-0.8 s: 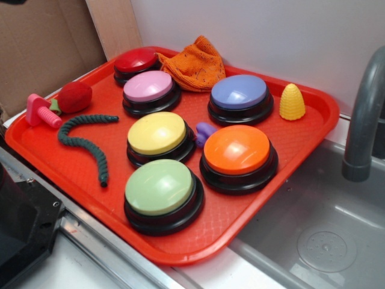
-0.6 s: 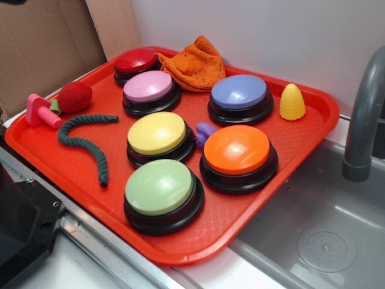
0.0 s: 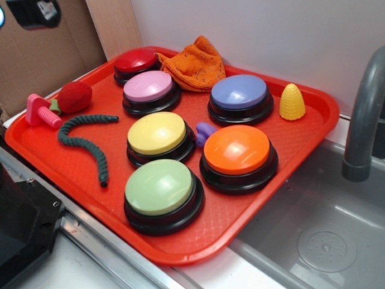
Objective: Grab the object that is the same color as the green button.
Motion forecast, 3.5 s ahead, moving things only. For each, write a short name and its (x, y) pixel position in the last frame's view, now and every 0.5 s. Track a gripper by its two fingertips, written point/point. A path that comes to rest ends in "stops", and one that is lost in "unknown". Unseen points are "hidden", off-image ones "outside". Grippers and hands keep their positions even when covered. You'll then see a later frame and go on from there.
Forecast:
dark green rope: (85, 142) (85, 142) (85, 142) (85, 142) (85, 141) (82, 141) (83, 146) (89, 106)
robot's right gripper: outside/(44, 26) (25, 75)/(73, 68) (36, 116)/(80, 111) (45, 137)/(84, 131) (52, 138)/(84, 131) (57, 137)/(75, 134) (62, 135)/(74, 133) (73, 80)/(85, 78)

